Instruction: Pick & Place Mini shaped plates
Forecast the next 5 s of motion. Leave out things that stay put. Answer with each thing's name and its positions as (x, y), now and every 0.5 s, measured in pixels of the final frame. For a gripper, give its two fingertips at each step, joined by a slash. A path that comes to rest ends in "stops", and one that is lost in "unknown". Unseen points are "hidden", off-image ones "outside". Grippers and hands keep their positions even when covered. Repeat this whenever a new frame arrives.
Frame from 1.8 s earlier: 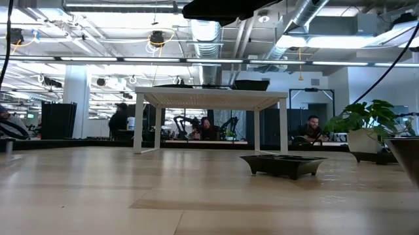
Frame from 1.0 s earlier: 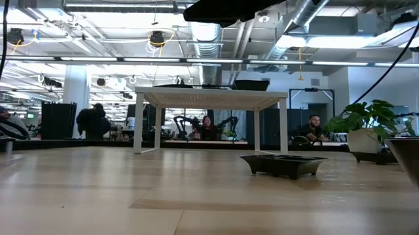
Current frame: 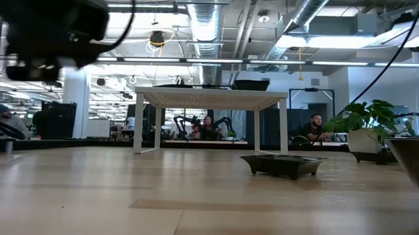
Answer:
black square mini plate: (58, 51) (72, 43) (84, 39) (95, 40) (102, 42) (103, 41) (112, 52) (158, 34) (194, 26) (202, 47) (210, 69)
robot's left gripper: (64, 62)/(64, 61) (93, 52)/(93, 51) (86, 50)/(86, 49) (94, 53)/(94, 52) (102, 53)/(102, 52) (105, 54)/(105, 53) (108, 61)/(111, 51) (132, 11)/outside (140, 11)/(138, 1) stops
robot's right gripper: outside outside outside outside (111, 29)/(107, 22) (111, 33)/(111, 32) (112, 34)/(112, 34) (156, 14)/(156, 14) (200, 43)/(200, 43) (207, 65)/(207, 65) (211, 73)/(211, 73)

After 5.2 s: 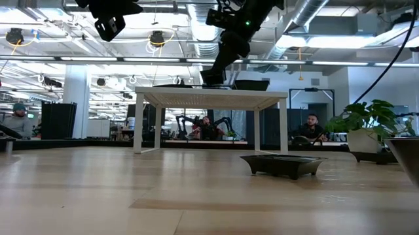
black square mini plate: (213, 77) (213, 87) stops
black square mini plate: (283, 166) (283, 166) (283, 166) (283, 166) (283, 166) (283, 166) (283, 166) (283, 166) (280, 166) (276, 165) (258, 142)
robot's left gripper: (141, 10)/(138, 1) (141, 10)/(138, 0) (142, 8)/outside (142, 8)/outside (142, 7)/outside (142, 6)/outside (129, 9)/(124, 0) (132, 10)/(127, 1) (146, 15)/(142, 7) (148, 14)/(145, 6) (149, 12)/(146, 4)
robot's right gripper: (211, 74)/(211, 73) (210, 87)/(210, 87) (211, 88)/(210, 87) (211, 58)/(211, 58) (237, 0)/(234, 3) (280, 30)/(277, 33) (252, 20)/(250, 25) (241, 25)/(234, 34) (301, 109)/(272, 107) (315, 163)/(291, 154) (309, 168)/(304, 166)

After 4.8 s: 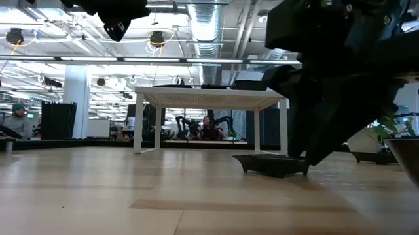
black square mini plate: (275, 165) (233, 107) (197, 54) (208, 65) (213, 76) (213, 80) (213, 85) stops
robot's right gripper: (308, 164)/(293, 158) (292, 150)/(290, 150) (214, 53)/(214, 52) (217, 61)/(217, 61) (222, 72)/(222, 72) (221, 76)/(221, 76) (220, 77)/(220, 75) (233, 43)/(232, 42) outside (358, 34)/(357, 37) (347, 60)/(345, 62)

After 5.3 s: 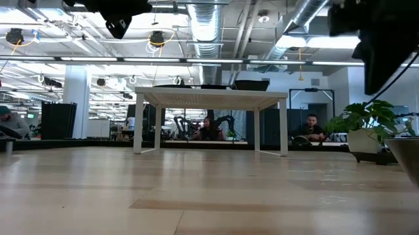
black square mini plate: (378, 157) (378, 157) (378, 157) (378, 157) (378, 157) (357, 140) (304, 97) (257, 64) (237, 69) (217, 75) (214, 77)
robot's right gripper: (370, 92)/(367, 94) (388, 129)/(382, 129) (388, 150)/(381, 148) (397, 151)/(388, 150) (394, 151)/(386, 149) (400, 173)/(390, 168) (371, 141)/(370, 141) (242, 53)/(242, 53) (210, 67)/(210, 67) (212, 76)/(212, 76) (213, 77)/(213, 77)

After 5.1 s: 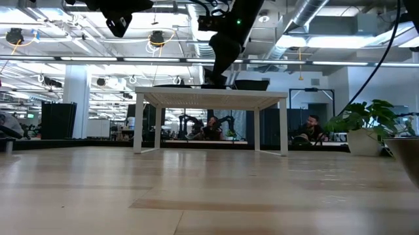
black square mini plate: (215, 78) (213, 82) (214, 86) stops
black teardrop mini dish: hidden hidden hidden hidden hidden hidden hidden hidden (360, 138) (261, 98) (199, 50)
robot's left gripper: (151, 4)/outside (152, 4)/outside (152, 3)/outside (152, 4)/outside (152, 4)/outside (152, 3)/outside (152, 2)/outside (152, 1)/outside outside (161, 1)/outside (180, 11)/(168, 1)
robot's right gripper: (213, 79)/(214, 78) (213, 80)/(214, 79) (214, 79)/(215, 79) (214, 49)/(214, 49) outside (392, 66)/(389, 70) outside outside outside (256, 88)/(256, 88) (207, 39)/(207, 39)

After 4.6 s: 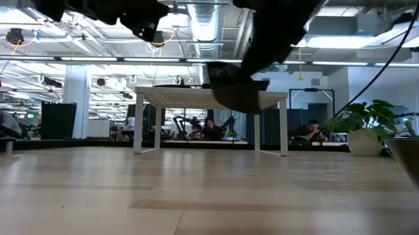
black teardrop mini dish: (236, 87) (190, 40) (180, 32) (173, 27) (170, 27) (173, 29) (176, 30) (178, 50) (179, 70) (177, 78) (177, 78)
robot's left gripper: (166, 9)/outside (178, 5)/outside outside outside outside outside (173, 17)/(173, 17) (171, 47)/(171, 47) (174, 69)/(174, 70) (175, 72)/(173, 74) (179, 37)/(177, 36)
robot's right gripper: (240, 80)/(240, 80) (204, 25)/(204, 25) (199, 10)/(199, 10) outside outside outside (279, 2)/(274, 8) outside/(270, 5) stops

